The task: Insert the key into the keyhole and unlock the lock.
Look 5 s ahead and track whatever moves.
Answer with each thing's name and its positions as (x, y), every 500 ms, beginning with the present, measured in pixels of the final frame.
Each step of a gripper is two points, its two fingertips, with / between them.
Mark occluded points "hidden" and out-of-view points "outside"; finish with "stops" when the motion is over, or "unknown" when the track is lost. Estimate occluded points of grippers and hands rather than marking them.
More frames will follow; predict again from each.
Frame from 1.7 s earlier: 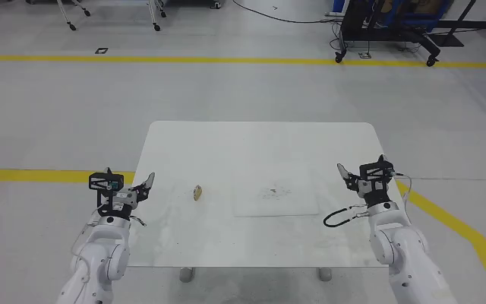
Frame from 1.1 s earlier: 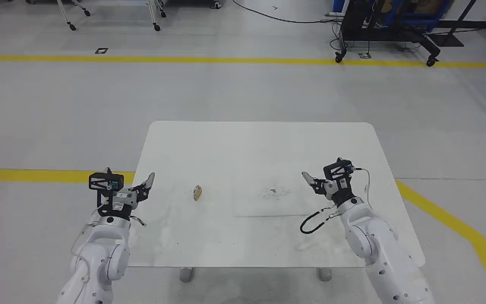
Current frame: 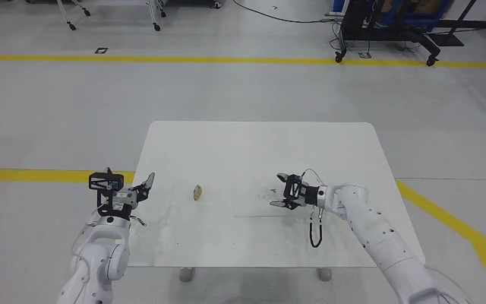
small silver key: (273, 191) (273, 191) (273, 190) (273, 185) (272, 179) (271, 175) (270, 171) (265, 168) (260, 169) (253, 173) (250, 175)
robot's left gripper: (111, 169)/(160, 175) (111, 169)/(160, 175) (111, 169)/(160, 175) (111, 169)/(160, 175) (111, 169)/(160, 175) (111, 169)/(160, 175) (171, 163)/(208, 175) (192, 166)/(216, 177) (226, 164)/(224, 170) (244, 174)/(247, 182) (247, 174)/(250, 179)
robot's right gripper: (271, 207)/(279, 175) (271, 200)/(275, 179) (271, 190)/(271, 190) (272, 186)/(272, 185) (271, 174)/(271, 174) (271, 172)/(271, 172) (270, 167)/(270, 166) (268, 168)/(268, 168) (267, 160)/(267, 160) (254, 167)/(254, 167) (251, 168)/(251, 168)

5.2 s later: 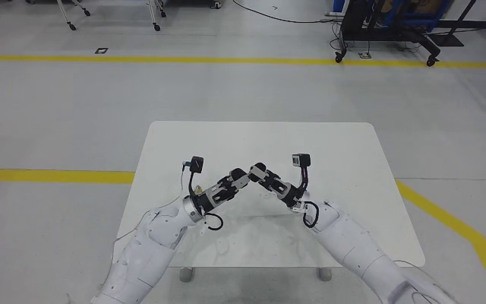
small silver key: (250, 175) (248, 173) (246, 172) (245, 170) (244, 168) (245, 172) (249, 179) (253, 186) (255, 188) (267, 180) (281, 171)
robot's left gripper: (247, 174)/(250, 179) (248, 175)/(248, 175) (243, 169)/(243, 170) (244, 171)/(246, 173) (245, 172)/(245, 172) (238, 165)/(238, 166) (248, 181)/(248, 181) (253, 188)/(253, 188) (254, 188)/(254, 188) (235, 171)/(243, 181) (192, 152)/(216, 183)
robot's right gripper: (251, 167)/(251, 167) (251, 167)/(251, 167) (249, 171)/(248, 171) (249, 171)/(249, 171) (248, 172)/(248, 171) (257, 176)/(248, 172) (265, 198)/(268, 176) (256, 198)/(256, 187) (256, 192)/(256, 192) (277, 176)/(277, 176) (283, 173)/(283, 173)

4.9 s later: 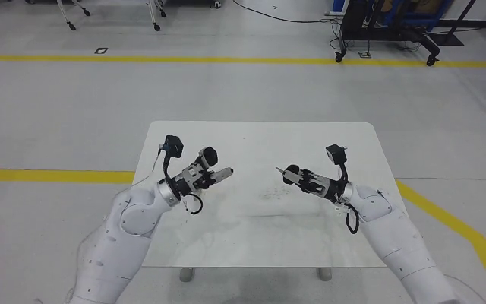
small silver key: (281, 171) (281, 171) (281, 171) (281, 171) (281, 171) (273, 170) (270, 167) (264, 164) (258, 162) stops
brass padlock: (197, 192) (197, 192) (197, 192) (197, 192) (200, 189) (217, 181) (226, 175) (232, 165) (239, 154) (243, 151) (248, 153)
robot's left gripper: (217, 153)/(233, 175) (183, 179)/(206, 210) (185, 179)/(208, 203) (198, 187)/(203, 193) (204, 183)/(204, 184) (222, 181)/(222, 181) (228, 163)/(228, 163) (240, 157)/(240, 156) (241, 148)/(241, 148) (246, 144)/(246, 144) (252, 146)/(252, 146)
robot's right gripper: (283, 173)/(283, 173) (283, 173)/(283, 173) (283, 173)/(283, 173) (283, 173)/(283, 173) (283, 173)/(283, 173) (276, 173)/(276, 173) (272, 169)/(272, 169) (262, 165)/(262, 165) (259, 163)/(259, 163) (255, 166)/(255, 166) (259, 159)/(259, 159)

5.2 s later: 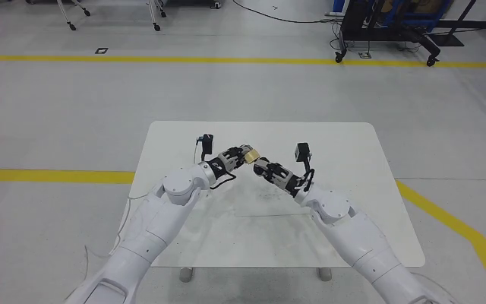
small silver key: (254, 160) (254, 158) (255, 157) (255, 156) (255, 156) (254, 157) (255, 157) (256, 155) (256, 157) (254, 163) (262, 186)
brass padlock: (250, 154) (248, 153) (248, 152) (249, 150) (248, 150) (248, 150) (250, 150) (250, 148) (250, 149) (249, 153) (259, 175)
robot's left gripper: (253, 147)/(253, 147) (251, 149)/(251, 148) (248, 146)/(248, 146) (250, 142)/(250, 142) (251, 143)/(251, 143) (250, 143)/(250, 142) (252, 143)/(252, 142) (251, 140)/(251, 140) (250, 138)/(250, 138) (249, 140)/(249, 140) (263, 174)/(263, 174)
robot's right gripper: (255, 161)/(255, 161) (256, 157)/(256, 158) (261, 150)/(261, 167) (272, 143)/(259, 169) (263, 148)/(255, 164) (257, 153)/(252, 164) (255, 158)/(255, 158) (256, 157)/(256, 157) (258, 154)/(257, 155) (277, 143)/(260, 165) (329, 125)/(298, 153)

